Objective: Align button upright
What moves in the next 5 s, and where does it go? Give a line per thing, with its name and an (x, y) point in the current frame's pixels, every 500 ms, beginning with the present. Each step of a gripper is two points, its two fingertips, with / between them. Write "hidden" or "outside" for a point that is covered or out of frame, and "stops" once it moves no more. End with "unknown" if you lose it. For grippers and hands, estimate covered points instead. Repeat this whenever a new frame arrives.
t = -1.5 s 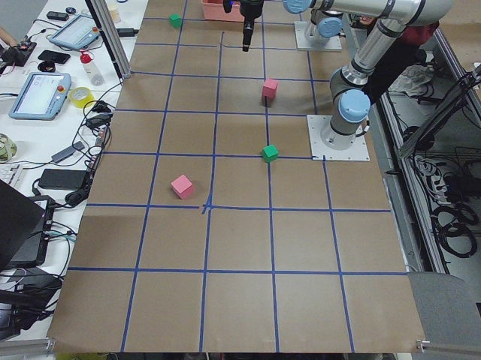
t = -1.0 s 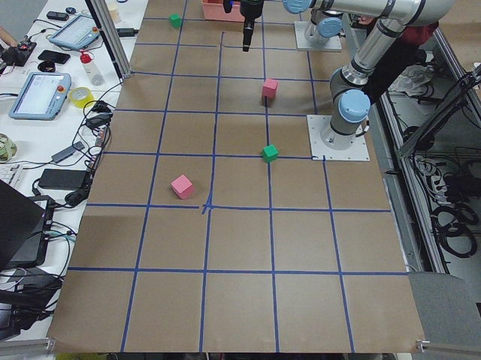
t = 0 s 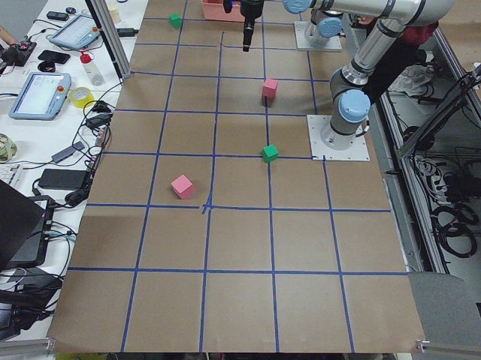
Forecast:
robot's right gripper: outside outside outside outside outside outside (229, 1)/outside (230, 8)/(233, 1) (231, 13)/(234, 6) (233, 13)/(234, 10) (232, 4)/(233, 0)

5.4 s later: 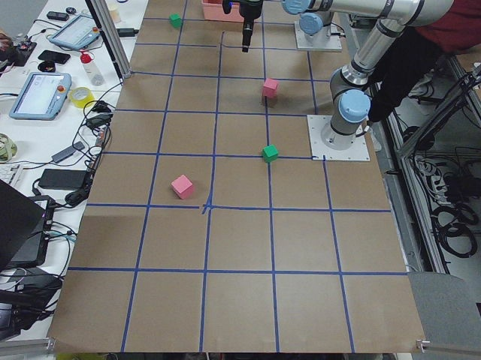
yellow-capped black push button: hidden hidden (211, 7) (209, 30) (207, 48) (206, 60) (205, 71) (203, 75) stops
robot's right gripper: outside outside (212, 13)/(214, 8) (208, 39)/(211, 35) (208, 56)/(210, 51) (208, 68)/(210, 64) (205, 76)/(207, 72) (202, 80)/(205, 76) (201, 75)/(206, 67) (205, 50)/(210, 40) (211, 22)/(214, 12)

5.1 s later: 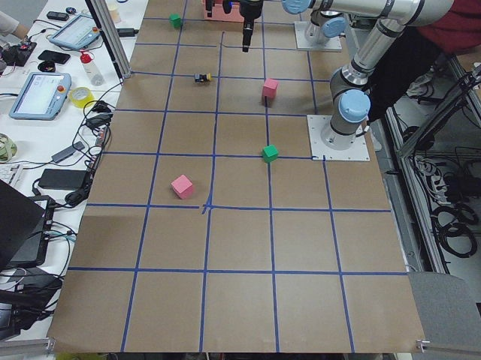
robot's left gripper: (245, 52)/(247, 37) (246, 52)/(247, 37) (247, 55)/(249, 40) (246, 57)/(247, 42) (240, 62)/(242, 48) (234, 68)/(237, 54) (240, 75)/(241, 62) (236, 80)/(237, 67) (224, 81)/(225, 69) (216, 81)/(219, 68) (212, 80)/(215, 67)
robot's right gripper: (212, 17)/(215, 6) (220, 3)/outside outside outside outside outside outside outside outside outside outside

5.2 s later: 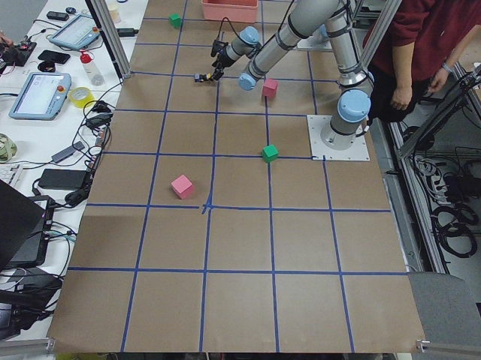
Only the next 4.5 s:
yellow-capped black push button: (202, 77) (202, 77) (202, 77) (207, 73) (213, 67) (213, 69) stops
robot's left gripper: (211, 80)/(214, 67) (209, 80)/(212, 69) (208, 81)/(210, 74) (207, 77)/(208, 72) (218, 65)/(217, 59) (223, 66)/(220, 60) (220, 69)/(217, 62) (217, 68)/(211, 53) (220, 56)/(222, 42) (221, 50)/(224, 37)

